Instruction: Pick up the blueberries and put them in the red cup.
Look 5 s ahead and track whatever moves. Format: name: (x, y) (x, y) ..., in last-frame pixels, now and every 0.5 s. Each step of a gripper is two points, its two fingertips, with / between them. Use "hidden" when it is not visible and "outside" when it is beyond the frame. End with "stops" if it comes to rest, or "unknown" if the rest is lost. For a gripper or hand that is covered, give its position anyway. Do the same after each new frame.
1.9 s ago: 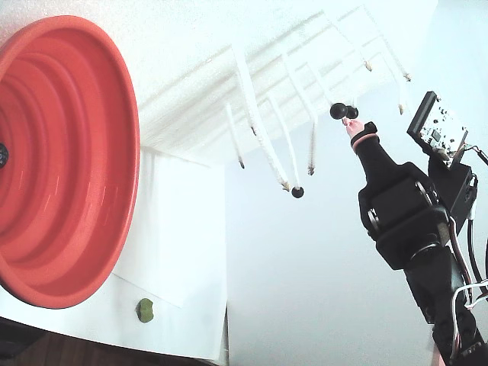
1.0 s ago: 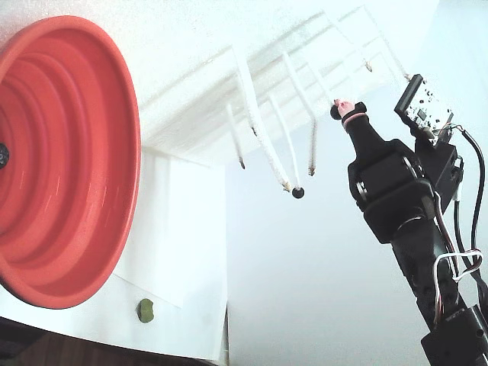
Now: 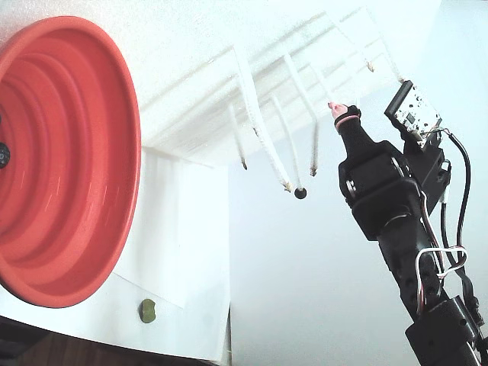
pink-tipped black gripper: (334, 105)/(343, 115) (332, 94)/(342, 108) (335, 88)/(345, 104) (329, 90)/(341, 106) (317, 95)/(336, 110) (320, 92)/(339, 109) (325, 93)/(341, 109) (329, 96)/(341, 110) (326, 105)/(338, 117) (324, 114)/(335, 124) (322, 114)/(333, 124)

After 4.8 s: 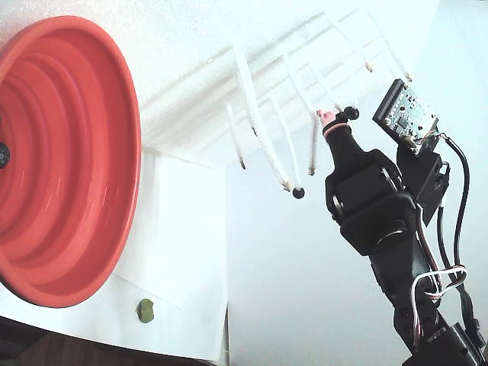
pink-tipped black gripper: (323, 114)/(334, 125) (319, 112)/(331, 124) (311, 110)/(324, 124) (297, 108)/(313, 125) (261, 126)/(282, 142) (220, 149)/(247, 162) (196, 161)/(228, 175) (216, 159)/(245, 175) (262, 173)/(283, 189) (295, 184)/(310, 200) (330, 186)/(341, 203)

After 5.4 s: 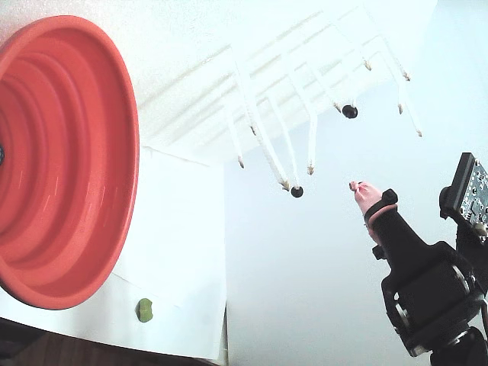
pink-tipped black gripper: (358, 187)/(366, 204) (361, 175)/(369, 191) (365, 164)/(371, 178) (365, 151)/(371, 164) (365, 140)/(371, 153) (365, 132)/(371, 144) (358, 124)/(365, 134) (356, 114)/(363, 124) (353, 105)/(360, 117) (351, 98)/(359, 111) (354, 99)/(361, 112)

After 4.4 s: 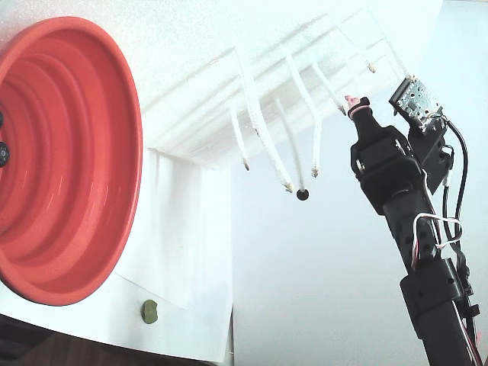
pink-tipped black gripper: (351, 98)/(358, 111) (353, 99)/(360, 112) (355, 99)/(362, 112) (358, 100)/(364, 112) (349, 104)/(358, 115) (346, 102)/(356, 114) (346, 101)/(355, 113) (342, 105)/(350, 115) (329, 113)/(338, 123) (314, 126)/(323, 135) (329, 121)/(338, 130)

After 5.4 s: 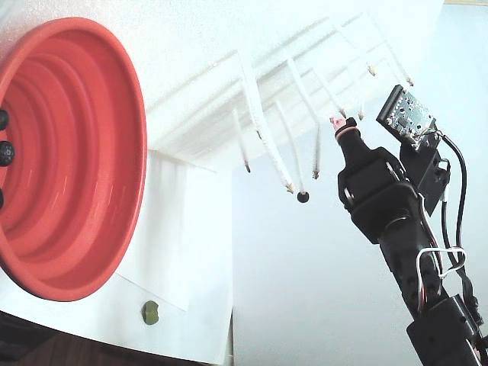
dark blueberry: hidden hidden hidden hidden hidden hidden hidden (8, 113) (0, 122) stops
pink-tipped black gripper: (335, 120)/(344, 130) (342, 120)/(351, 130) (344, 114)/(353, 125) (320, 126)/(333, 138) (296, 138)/(312, 151) (258, 173)/(281, 183) (220, 216)/(251, 222) (219, 228)/(257, 234) (256, 230)/(289, 237) (288, 240)/(313, 247) (311, 230)/(333, 237)

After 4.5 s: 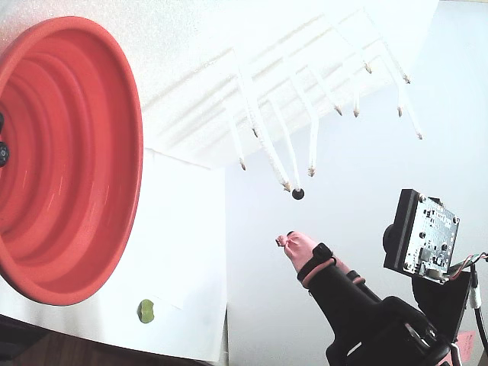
pink-tipped black gripper: (288, 240)/(313, 247) (311, 230)/(333, 237) (333, 220)/(353, 228) (344, 212)/(363, 220) (338, 204)/(356, 213) (331, 199)/(349, 207) (323, 198)/(342, 206) (316, 197)/(334, 204) (311, 196)/(330, 204) (307, 196)/(325, 204) (300, 195)/(319, 203)

